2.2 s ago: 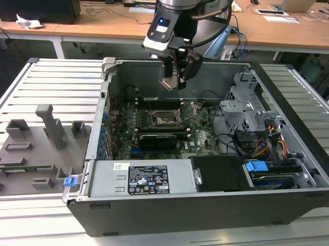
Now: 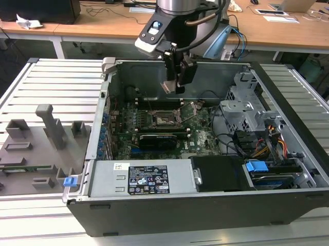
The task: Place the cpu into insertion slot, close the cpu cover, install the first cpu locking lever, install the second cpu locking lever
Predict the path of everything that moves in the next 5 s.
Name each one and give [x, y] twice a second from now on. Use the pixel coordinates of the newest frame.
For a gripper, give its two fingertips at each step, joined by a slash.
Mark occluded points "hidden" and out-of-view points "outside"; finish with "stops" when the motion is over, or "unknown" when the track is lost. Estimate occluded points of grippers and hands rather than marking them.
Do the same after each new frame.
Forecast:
silver cpu chip: [172, 86] [172, 89] [172, 93] [171, 96] [171, 98] [171, 100] [171, 102] [170, 103] [170, 104] stops
gripper: [178, 94]/[171, 83] [177, 99]/[172, 88] [177, 102]/[172, 91] [176, 104]/[171, 93] [176, 106]/[172, 95] [175, 110]/[172, 98] [175, 111]/[171, 100] [175, 112]/[171, 100] [174, 113]/[171, 101] stops

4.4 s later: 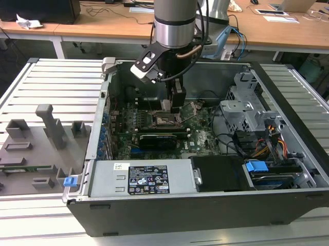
silver cpu chip: [170, 105] [170, 106] [170, 107] [170, 108] [169, 109] [169, 109] [169, 109] stops
gripper: [174, 113]/[171, 102] [174, 114]/[171, 103] [174, 115]/[171, 104] [174, 117]/[171, 105] [173, 117]/[170, 105] [173, 116]/[170, 105] [173, 117]/[170, 106] [172, 118]/[170, 107] stops

